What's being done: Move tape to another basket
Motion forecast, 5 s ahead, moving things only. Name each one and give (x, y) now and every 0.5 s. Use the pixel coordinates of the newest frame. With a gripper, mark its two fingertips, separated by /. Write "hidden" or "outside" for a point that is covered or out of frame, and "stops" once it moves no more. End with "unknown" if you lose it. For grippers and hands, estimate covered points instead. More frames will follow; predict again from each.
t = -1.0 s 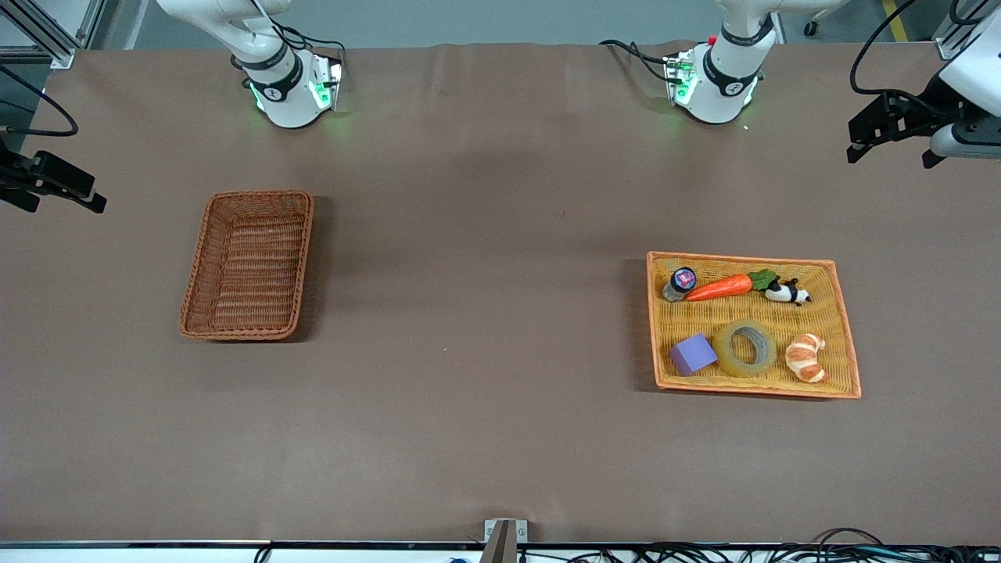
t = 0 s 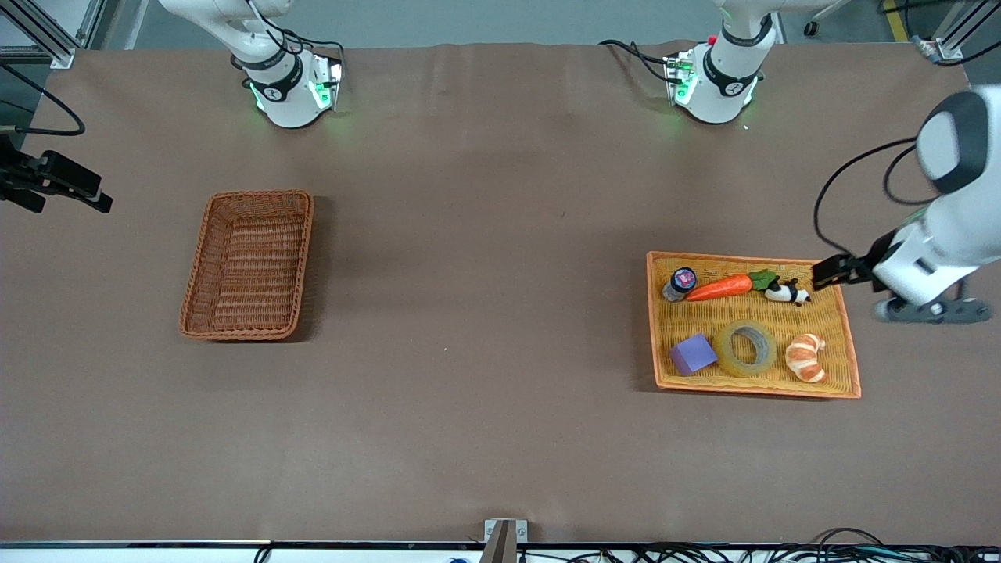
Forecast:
yellow tape roll: (745, 349) (745, 349) (745, 349) (746, 348) (747, 346) (654, 316) (510, 270) (469, 278) stops
robot's left gripper: (815, 287)/(870, 288) (768, 321)/(813, 322) (749, 339)/(785, 339) (749, 342)/(769, 341) (770, 350)/(780, 350) (689, 318)/(700, 319) (517, 268)/(527, 269) (485, 275)/(495, 275) (478, 285)/(511, 283) (669, 314)/(725, 299) (847, 240)/(918, 239)
robot's right gripper: (45, 206)/(108, 207) (44, 206)/(107, 207) (44, 206)/(107, 207) (44, 206)/(107, 207) (44, 206)/(106, 207) (43, 206)/(106, 207) (43, 206)/(105, 207) (43, 206)/(106, 207) (53, 208)/(115, 208) (174, 238)/(235, 226) (330, 267)/(381, 259)

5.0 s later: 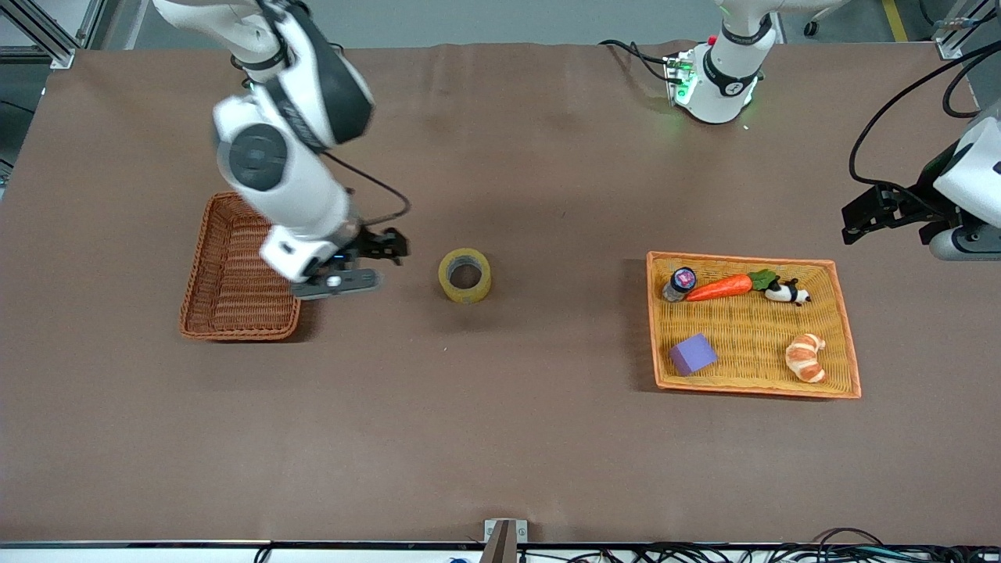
yellow tape roll: (465, 275) (465, 275) (465, 275) (465, 275) (465, 275) (388, 272) (257, 269) (236, 266) (253, 264) stops
robot's left gripper: (848, 238)/(919, 238) (848, 199)/(920, 199) (841, 177)/(911, 176) (833, 175)/(901, 175) (835, 172)/(903, 173) (835, 173)/(903, 173) (834, 173)/(901, 173) (833, 173)/(901, 174) (833, 176)/(901, 177) (833, 177)/(901, 178) (828, 183)/(895, 184)
robot's right gripper: (345, 268)/(395, 260) (415, 275)/(458, 270) (426, 279)/(466, 272) (429, 279)/(464, 273) (441, 279)/(450, 278) (376, 268)/(386, 268) (221, 275)/(232, 274) (205, 274)/(215, 272) (223, 271)/(233, 269) (210, 273)/(243, 265) (145, 259)/(199, 257)

